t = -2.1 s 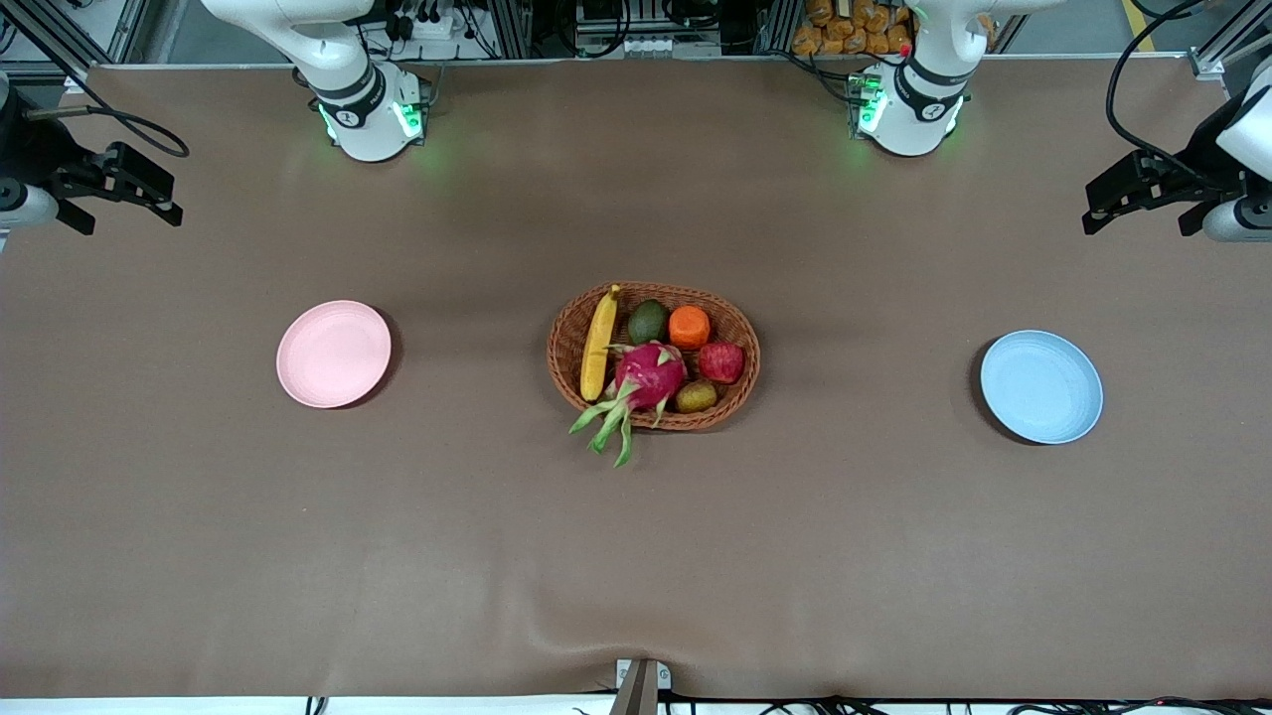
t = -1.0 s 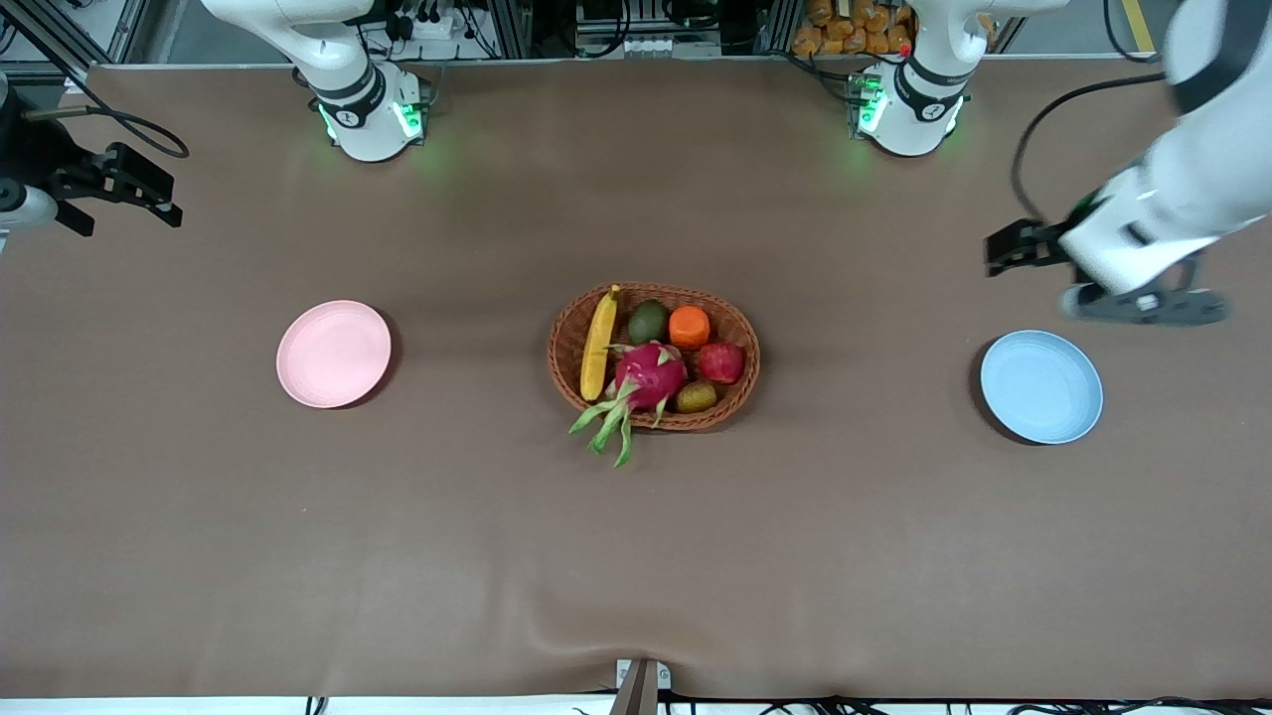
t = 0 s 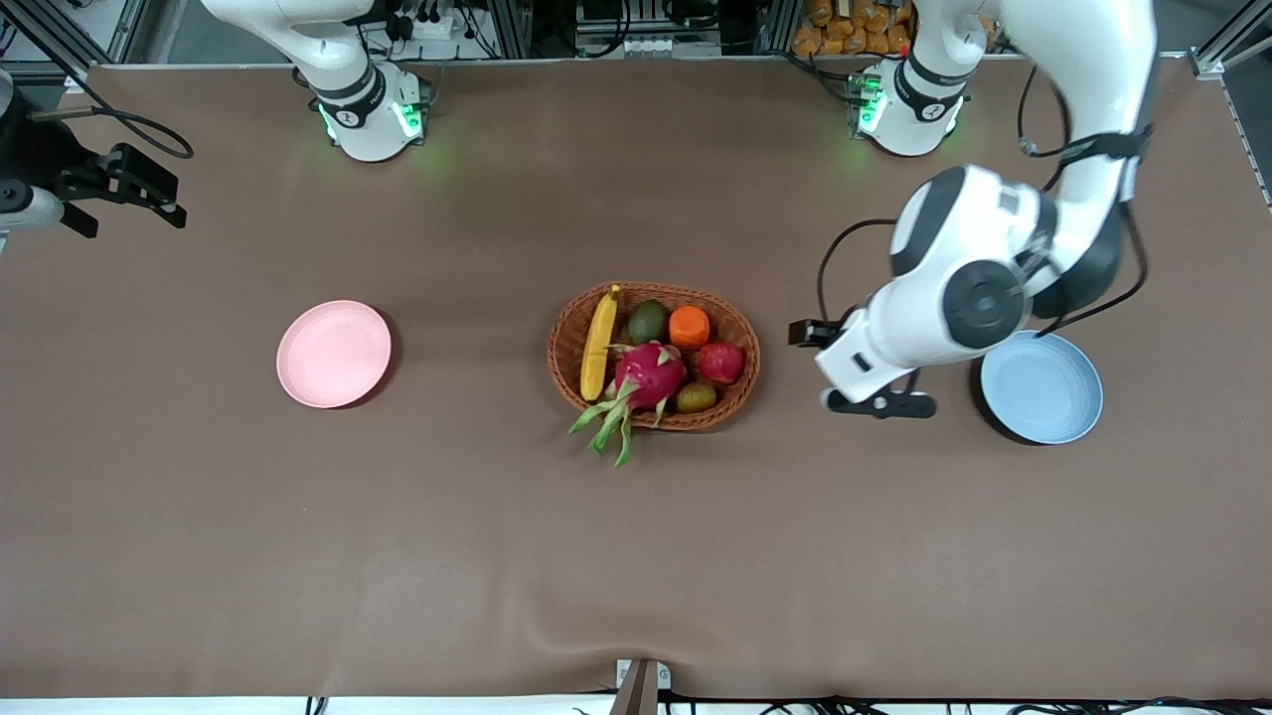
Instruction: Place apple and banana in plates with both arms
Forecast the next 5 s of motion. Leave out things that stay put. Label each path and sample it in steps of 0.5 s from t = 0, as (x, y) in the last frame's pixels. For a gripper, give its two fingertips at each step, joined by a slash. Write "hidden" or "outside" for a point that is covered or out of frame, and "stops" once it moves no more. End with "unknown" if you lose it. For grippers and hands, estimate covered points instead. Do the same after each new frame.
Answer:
red apple: (719, 362) (719, 362) (719, 362) hidden hidden hidden hidden hidden (924, 374) (1027, 378) (1058, 379)
robot's left gripper: (803, 340)/(866, 344) (747, 352)/(805, 355) (712, 357)/(767, 354) (698, 368)/(751, 363) (684, 364)/(736, 360) (689, 361)/(740, 357) (707, 355)/(747, 351) (763, 356)/(805, 350) (911, 379)/(955, 380) (1015, 371)/(1058, 376) (1043, 378)/(1084, 384)
robot's right gripper: (100, 230)/(181, 221) (103, 232)/(183, 223) (103, 232)/(184, 223) (99, 231)/(181, 222) (98, 231)/(180, 222) (97, 231)/(179, 222) (96, 232)/(178, 223) (96, 235)/(179, 226) (109, 238)/(190, 228) (140, 237)/(221, 222) (161, 236)/(242, 218)

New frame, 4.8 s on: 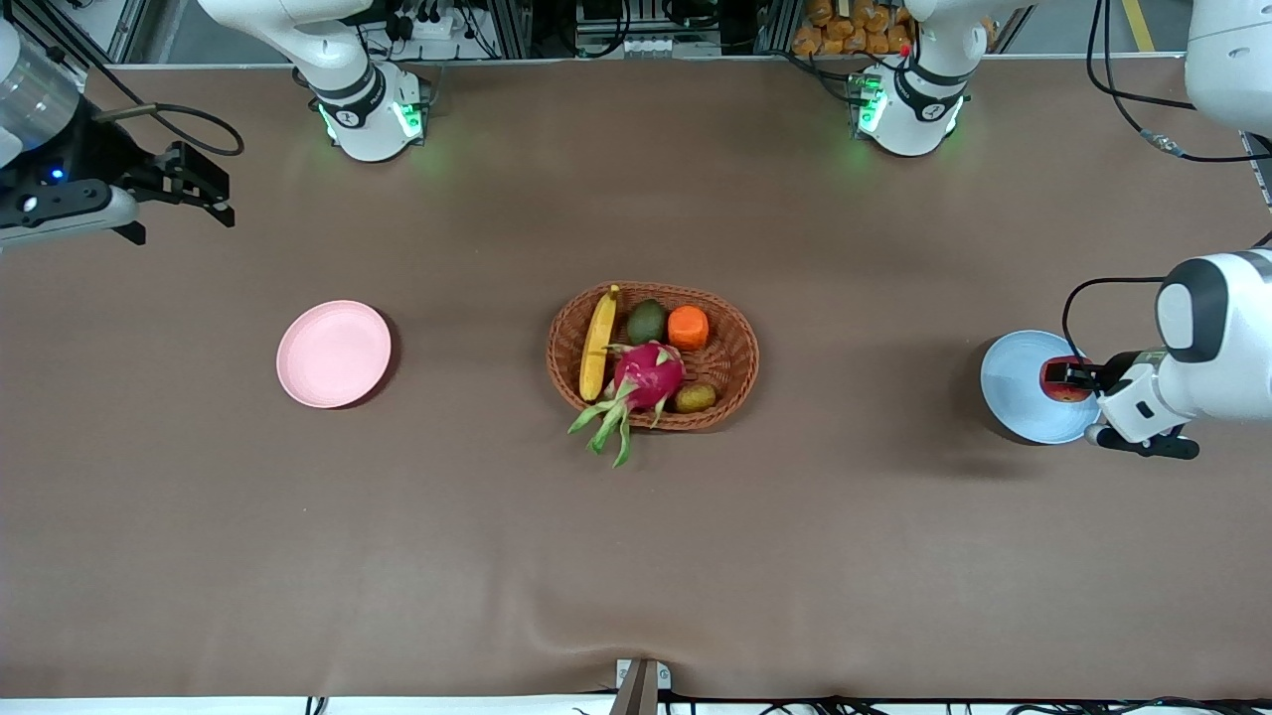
robot's left gripper: (1049, 377)/(1091, 382) (1031, 377)/(1071, 384) (1034, 380)/(1074, 387) (1027, 380)/(1079, 389) (1035, 385)/(1092, 396) (1049, 394)/(1113, 410) (1045, 398)/(1112, 417) (1049, 404)/(1124, 425) (1057, 349)/(1136, 362) (1117, 269)/(1203, 275) (1152, 234)/(1243, 235)
robot's right gripper: (147, 237)/(229, 221) (173, 235)/(255, 215) (317, 227)/(392, 207) (489, 256)/(551, 235) (548, 274)/(604, 257) (575, 287)/(628, 276) (583, 293)/(635, 283) (588, 296)/(629, 288) (590, 297)/(625, 291) (595, 297)/(621, 292) (602, 294)/(617, 291)

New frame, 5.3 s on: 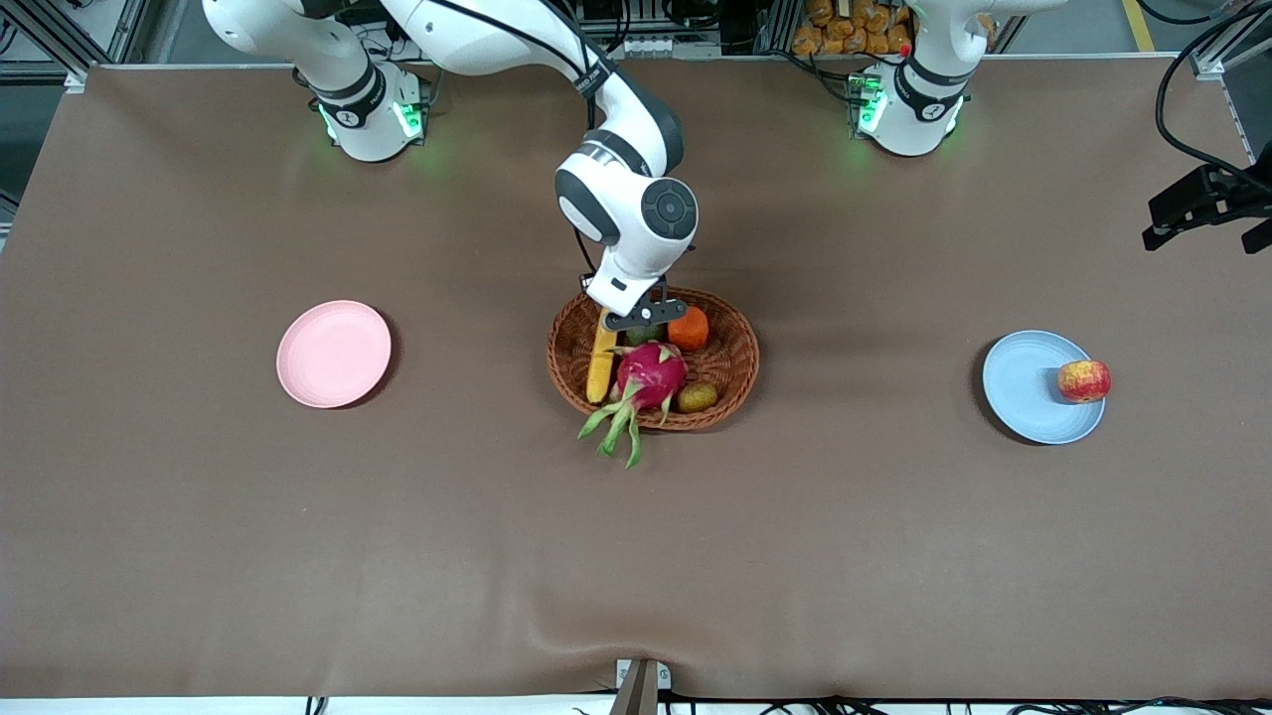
yellow banana: (602, 348) (562, 359) (521, 371) (429, 366) (323, 356) (305, 359) (324, 357) (334, 353) stops
robot's left gripper: (1149, 245)/(1240, 246) (1141, 247)/(1230, 246) (1138, 248)/(1226, 248) (1131, 250)/(1220, 250) (1128, 254)/(1216, 254) stops
robot's right gripper: (604, 294)/(613, 293) (600, 289)/(609, 288) (549, 301)/(560, 300) (394, 317)/(406, 317) (286, 291)/(297, 291) (301, 296)/(311, 294) (321, 302)/(330, 300) (327, 297)/(336, 295) (328, 296)/(344, 293) (296, 298)/(348, 286) (183, 298)/(253, 284)

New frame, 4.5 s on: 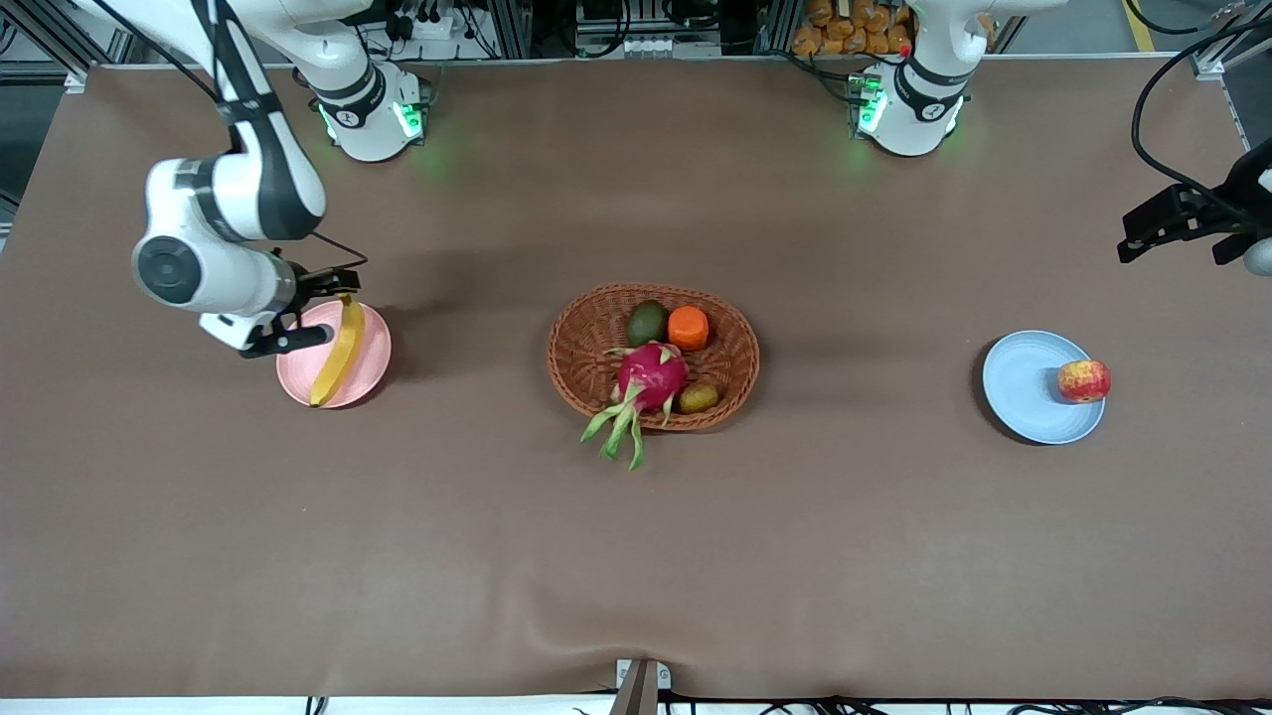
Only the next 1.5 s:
robot's right gripper: (297, 298)/(348, 287) (186, 297)/(256, 284) (101, 300)/(184, 288) (50, 278)/(137, 269)

